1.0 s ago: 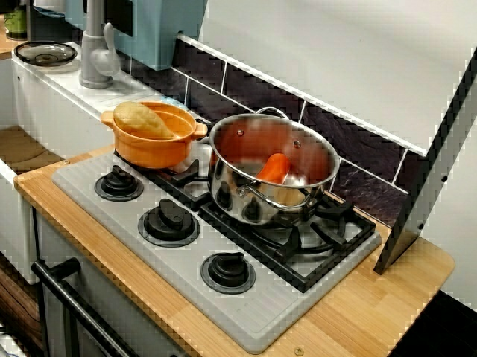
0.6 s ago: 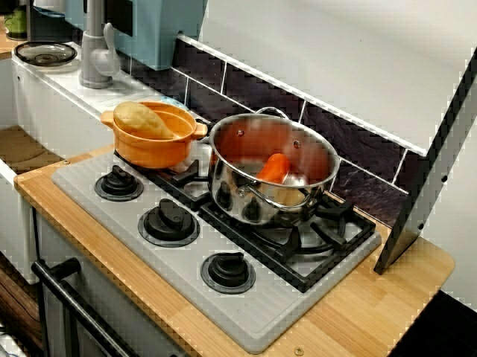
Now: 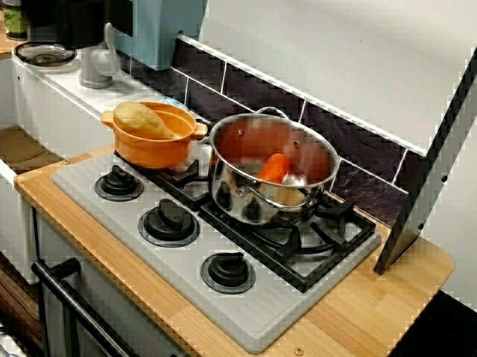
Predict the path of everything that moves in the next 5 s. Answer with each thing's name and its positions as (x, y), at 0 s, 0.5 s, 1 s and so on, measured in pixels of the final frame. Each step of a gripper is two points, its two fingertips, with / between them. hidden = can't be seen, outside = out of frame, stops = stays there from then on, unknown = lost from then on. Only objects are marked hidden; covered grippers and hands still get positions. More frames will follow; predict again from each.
black robot gripper: (82, 47)/(58, 41) (112, 49)/(99, 41) (126, 62)/(117, 52) (151, 81)/(144, 68) (163, 92)/(153, 77) (154, 103)/(143, 86) (149, 116)/(134, 96) (158, 121)/(138, 100) (168, 130)/(147, 109) (160, 149)/(139, 125) (164, 155)/(142, 132)

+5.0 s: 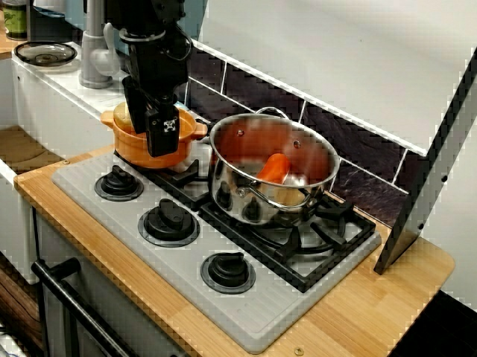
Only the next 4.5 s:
orange pot: (154, 136) (137, 135) (120, 135) (105, 134) (101, 132) (109, 102) (131, 59) (138, 37) (135, 23) (131, 10)
toy chicken drumstick: (142, 122) (125, 125) (107, 127) (92, 128) (89, 124) (94, 94) (114, 51) (122, 28) (120, 16) (117, 4)
black robot gripper: (164, 155)/(142, 132) (149, 159)/(130, 138) (134, 164)/(118, 145) (121, 165)/(109, 148) (116, 152)/(107, 138) (125, 115)/(115, 104) (151, 66)/(139, 58) (159, 42)/(147, 34) (155, 29)/(144, 22) (151, 17)/(141, 9)

